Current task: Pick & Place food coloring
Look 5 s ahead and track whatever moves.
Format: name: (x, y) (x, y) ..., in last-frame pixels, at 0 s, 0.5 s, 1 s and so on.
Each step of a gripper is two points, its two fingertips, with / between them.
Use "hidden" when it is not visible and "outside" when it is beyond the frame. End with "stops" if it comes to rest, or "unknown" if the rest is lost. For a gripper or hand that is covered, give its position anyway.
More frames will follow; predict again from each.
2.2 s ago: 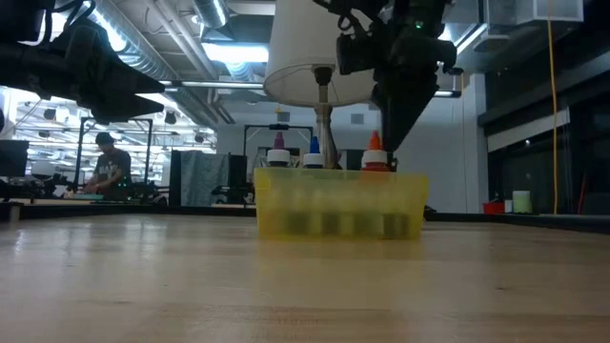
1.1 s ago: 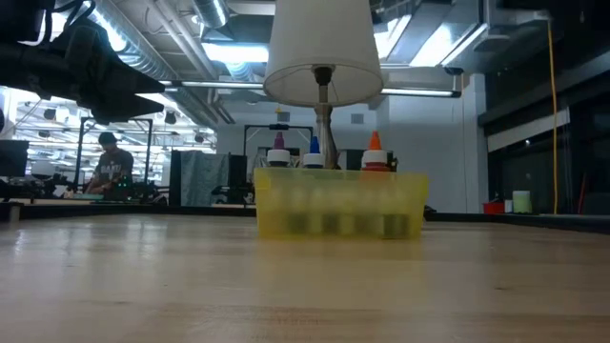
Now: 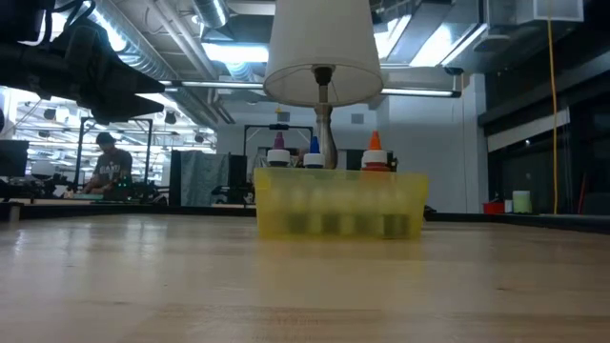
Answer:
yellow food coloring bottle: hidden hidden hidden hidden hidden (441, 66) (382, 105) (323, 144) (316, 156) (309, 168) (311, 175)
robot's right gripper: outside outside outside outside outside (446, 32)/(433, 46) (367, 90)/(361, 97) (345, 119)/(340, 123) (330, 127)/(326, 130) (326, 141)/(322, 144) (327, 155)/(323, 156)

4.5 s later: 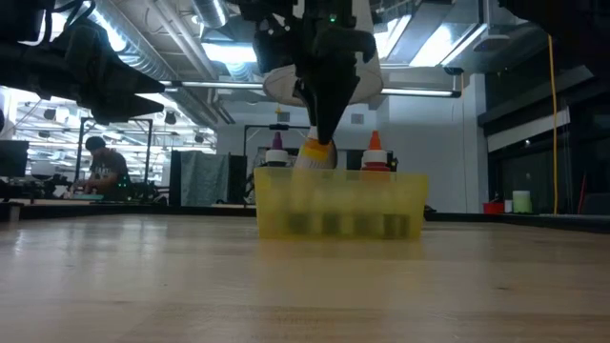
yellow food coloring bottle: (309, 168) (311, 175) (308, 181) (300, 183) stops
robot's right gripper: (326, 141)/(322, 144) (327, 155)/(323, 156) (328, 156)/(322, 158) (341, 151)/(335, 153) (318, 90)/(317, 95) (306, 28)/(306, 39) (381, 29)/(371, 40) (420, 49)/(412, 58) (427, 67)/(427, 73) (441, 98)/(443, 106) (453, 97)/(453, 100)

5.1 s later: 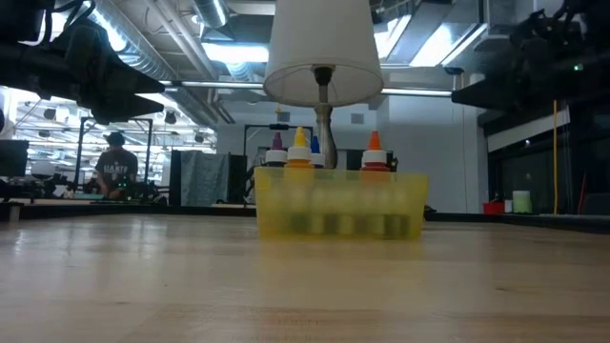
robot's right gripper: (456, 96)/(456, 97) (466, 110)/(466, 110) (472, 95)/(472, 97) (476, 89)/(476, 91) stops

